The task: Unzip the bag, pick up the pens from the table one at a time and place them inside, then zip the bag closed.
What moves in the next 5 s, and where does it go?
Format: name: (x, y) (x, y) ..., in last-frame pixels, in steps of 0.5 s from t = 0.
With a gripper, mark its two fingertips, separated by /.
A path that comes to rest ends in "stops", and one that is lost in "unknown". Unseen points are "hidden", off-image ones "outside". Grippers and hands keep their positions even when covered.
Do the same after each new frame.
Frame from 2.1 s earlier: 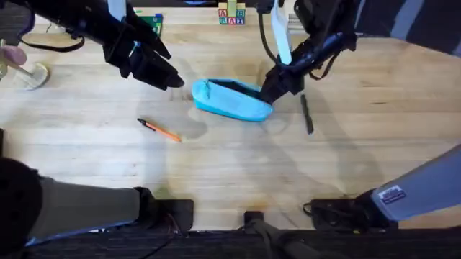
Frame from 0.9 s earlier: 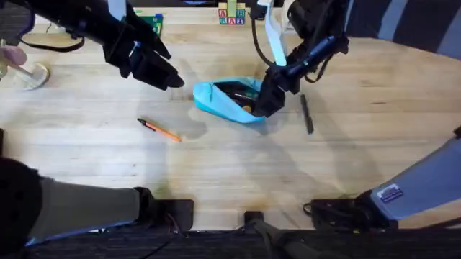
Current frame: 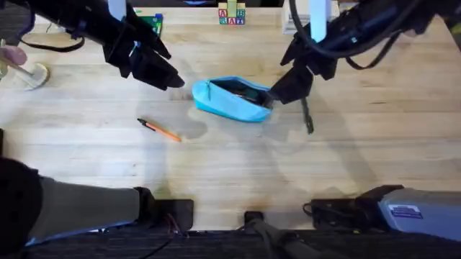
robot's right gripper: (266, 91)/(280, 63) (286, 91)/(307, 61) (309, 88)/(342, 61) (324, 93)/(366, 76) (320, 86)/(362, 80) (306, 96)/(341, 91) (295, 102)/(327, 98) (289, 107)/(318, 104) (289, 104)/(319, 103) (289, 106)/(319, 105) (306, 105)/(307, 105)

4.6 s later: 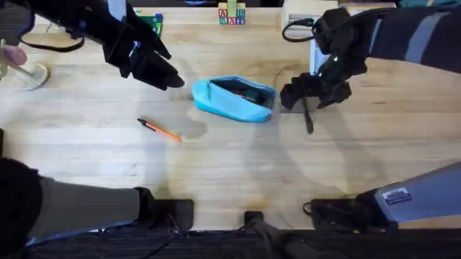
black pen: (307, 114) (308, 112) (309, 111) (314, 101) (320, 79) (305, 60) (287, 52) (275, 55) (261, 64) (248, 79) (246, 85)
robot's right gripper: (291, 106)/(319, 105) (306, 105)/(306, 105) (306, 105)/(306, 105) (314, 88)/(314, 88) (324, 70)/(325, 70) (299, 50)/(299, 50) (283, 44)/(283, 44) (272, 49)/(272, 49) (258, 60)/(258, 60) (242, 75)/(242, 75) (241, 83)/(241, 83)

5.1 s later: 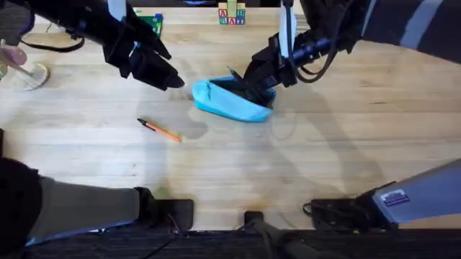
robot's left gripper: (171, 56)/(186, 78) (171, 56)/(186, 78) (171, 56)/(186, 78) (169, 58)/(184, 81) (163, 66)/(178, 88) (152, 75)/(177, 85) (126, 62)/(164, 71) (124, 69)/(165, 69) (116, 75)/(159, 67) (101, 87)/(145, 66) (136, 118)/(171, 92)
robot's right gripper: (241, 83)/(241, 83) (241, 94)/(241, 73) (241, 97)/(241, 69) (248, 82)/(255, 56) (275, 70)/(295, 44) (284, 68)/(307, 40) (284, 69)/(307, 40) (285, 75)/(308, 47) (295, 80)/(319, 50) (296, 85)/(322, 58) (296, 85)/(323, 59)

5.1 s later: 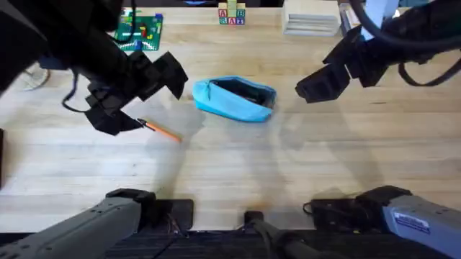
orange pen with black clip: (159, 129) (159, 129) (159, 129) (159, 129) (159, 129) (160, 130) (157, 130) (160, 121) (177, 104) (195, 87) (213, 70)
robot's left gripper: (142, 124)/(174, 96) (156, 143)/(179, 114) (157, 150)/(175, 121) (155, 147)/(172, 118) (158, 149)/(175, 122) (165, 137)/(167, 134) (165, 136)/(165, 136) (151, 114)/(151, 114) (136, 79)/(136, 79) (160, 50)/(160, 50) (192, 43)/(192, 44)

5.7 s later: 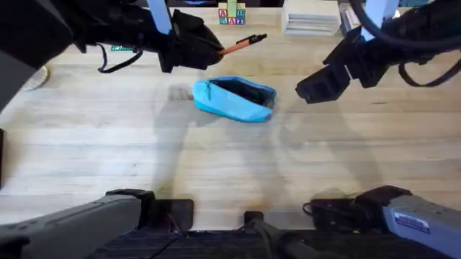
orange pen with black clip: (238, 46) (241, 56) (241, 69) (239, 75) (238, 80) (235, 83) (231, 85) stops
robot's left gripper: (224, 50)/(224, 50) (230, 61)/(230, 61) (231, 72)/(231, 72) (231, 82)/(231, 82) (228, 86)/(228, 86) (223, 79)/(233, 97) (219, 65)/(232, 81) (214, 33)/(231, 49) (202, 15)/(222, 37) (175, 11)/(205, 31) (146, 11)/(187, 31)
robot's right gripper: (296, 86)/(323, 60) (296, 86)/(323, 60) (296, 86)/(323, 60) (296, 86)/(323, 60) (296, 86)/(323, 60) (296, 86)/(323, 60) (296, 86)/(323, 60) (296, 86)/(323, 60) (296, 86)/(323, 60) (294, 81)/(321, 55) (291, 69)/(321, 47)

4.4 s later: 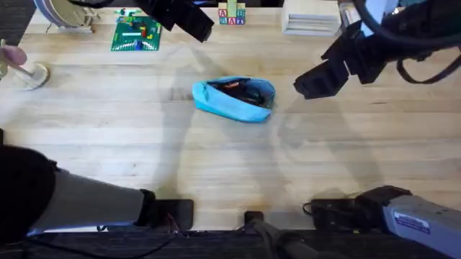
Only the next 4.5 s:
robot's left gripper: (180, 12)/(208, 32) (148, 5)/(189, 27) (140, 14)/(184, 33) (139, 52)/(181, 70) (137, 51)/(178, 70) (130, 52)/(164, 79) (137, 59)/(156, 85) (127, 55)/(147, 81) stops
robot's right gripper: (294, 81)/(321, 55) (292, 75)/(321, 50) (294, 62)/(331, 43) (300, 57)/(344, 37) (302, 62)/(346, 42) (302, 62)/(346, 42) (293, 66)/(337, 49) (263, 81)/(306, 64) (228, 83)/(272, 71) (201, 92)/(245, 88)

